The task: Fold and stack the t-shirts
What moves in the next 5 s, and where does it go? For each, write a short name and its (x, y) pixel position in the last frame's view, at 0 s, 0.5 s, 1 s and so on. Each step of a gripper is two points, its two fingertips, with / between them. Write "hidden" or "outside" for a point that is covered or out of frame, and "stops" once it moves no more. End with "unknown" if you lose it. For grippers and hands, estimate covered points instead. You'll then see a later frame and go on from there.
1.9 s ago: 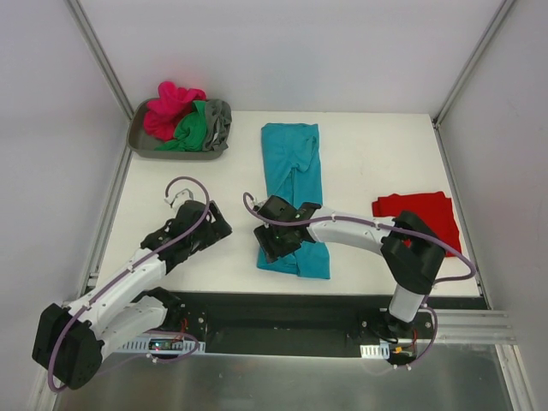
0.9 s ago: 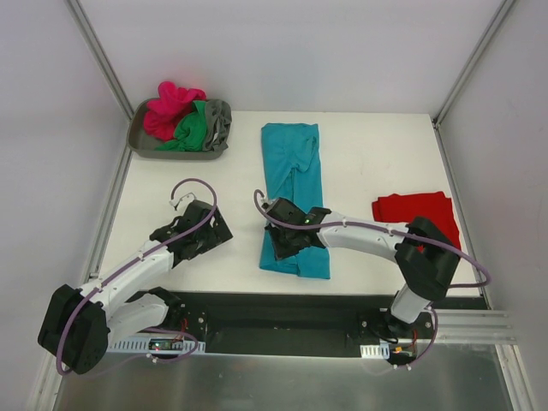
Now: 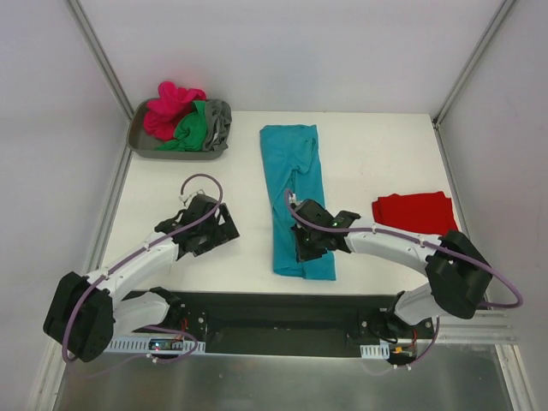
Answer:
teal t-shirt: (297, 200) (297, 200) (297, 200) (297, 201) (296, 202) (293, 203) (290, 186) (289, 172) stops
robot's left gripper: (211, 246)/(238, 234) (239, 259)/(261, 251) (259, 265)/(275, 260) (271, 269)/(275, 268) (272, 270)/(273, 269) (266, 268)/(267, 268) (268, 219)/(269, 218) (265, 176)/(265, 176) (264, 172)/(269, 170) (249, 176)/(273, 168) (230, 207)/(255, 198)
robot's right gripper: (298, 260)/(298, 260) (295, 263)/(299, 263) (290, 248)/(313, 243) (326, 263)/(351, 267) (325, 273)/(331, 275) (321, 276)/(321, 276) (313, 224)/(313, 224) (316, 180)/(316, 180) (310, 171)/(316, 174) (298, 167)/(320, 170) (256, 168)/(274, 170)

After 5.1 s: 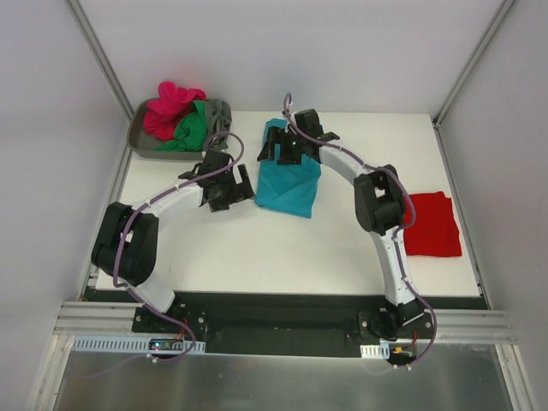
teal t-shirt: (289, 168) (289, 168) (289, 168) (289, 168) (288, 176) (287, 213) (284, 214) (285, 210) (292, 198) (298, 189) (299, 190)
robot's left gripper: (230, 206)/(255, 197) (246, 199)/(263, 193) (256, 201)/(261, 199) (259, 200)/(260, 200) (251, 208)/(252, 207) (251, 247)/(252, 247) (244, 224)/(245, 224) (253, 189)/(254, 189) (274, 170)/(274, 170) (274, 165)/(291, 160) (273, 154)/(295, 148)
robot's right gripper: (260, 159)/(278, 161) (293, 171)/(316, 172) (306, 216)/(323, 220) (304, 214)/(306, 214) (313, 222)/(313, 222) (308, 265)/(308, 265) (310, 252)/(310, 252) (315, 218)/(315, 218) (326, 199)/(326, 199) (328, 170)/(342, 177) (303, 183)/(324, 187)

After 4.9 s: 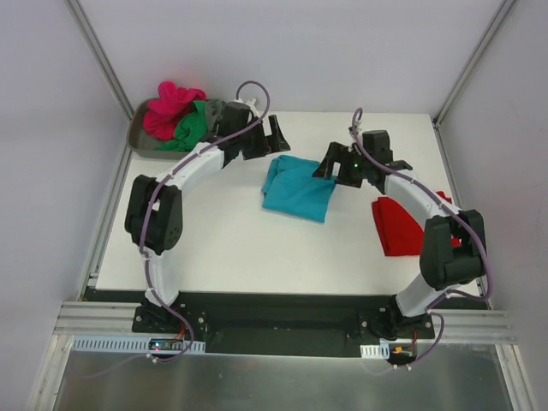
teal t-shirt: (299, 188) (298, 193) (290, 244) (289, 249) (287, 248) (290, 238) (288, 233) (282, 225) (280, 222) stops
robot's left gripper: (267, 154)/(290, 148) (278, 202)/(297, 193) (265, 254)/(284, 248) (258, 232)/(277, 229) (268, 230)/(269, 230) (267, 220)/(268, 220) (258, 211)/(259, 210) (250, 208)/(258, 204) (238, 208)/(261, 200) (247, 221)/(266, 216) (255, 220)/(256, 220)
robot's right gripper: (314, 175)/(335, 181) (296, 205)/(316, 208) (295, 256)/(315, 253) (315, 235)/(339, 235) (319, 237)/(319, 237) (320, 228)/(320, 228) (320, 208)/(320, 208) (306, 197)/(326, 199) (305, 200)/(326, 200) (291, 212)/(310, 215) (290, 216)/(307, 218)

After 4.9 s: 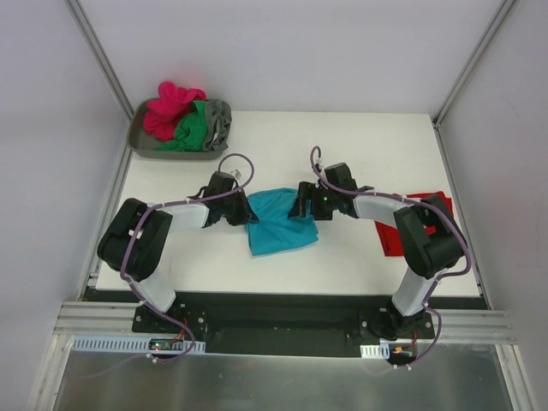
teal t-shirt: (281, 221) (280, 222) (288, 228) (345, 229) (382, 225) (399, 222) (408, 219) (412, 219) (414, 222) stops
robot's left gripper: (255, 220)/(256, 220) (254, 221)/(257, 220) (246, 224)/(265, 217) (242, 221)/(264, 215) (242, 216)/(265, 211) (241, 217)/(264, 212) (239, 218)/(263, 213) stops
robot's right gripper: (290, 216)/(307, 218) (294, 219)/(301, 220) (306, 226)/(306, 226) (366, 227)/(366, 227) (398, 212)/(399, 211) (416, 206)/(416, 206) (427, 203)/(427, 203) (433, 208)/(433, 208) (427, 212)/(441, 219) (442, 203)/(473, 218) (413, 192)/(438, 205)

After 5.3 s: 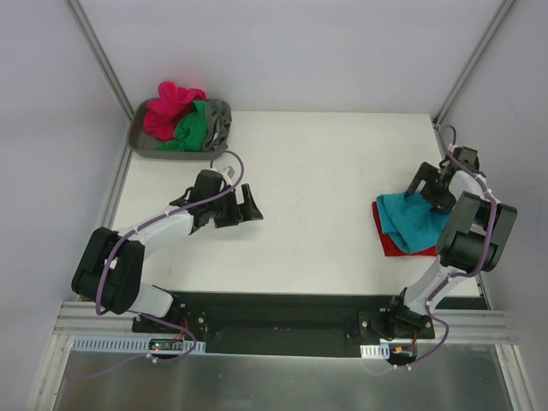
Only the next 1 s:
robot's left gripper: (239, 221)/(262, 216) (237, 216)/(260, 211) (206, 209)/(232, 201)
robot's right gripper: (408, 195)/(431, 208) (418, 178)/(443, 192) (371, 210)/(394, 219)

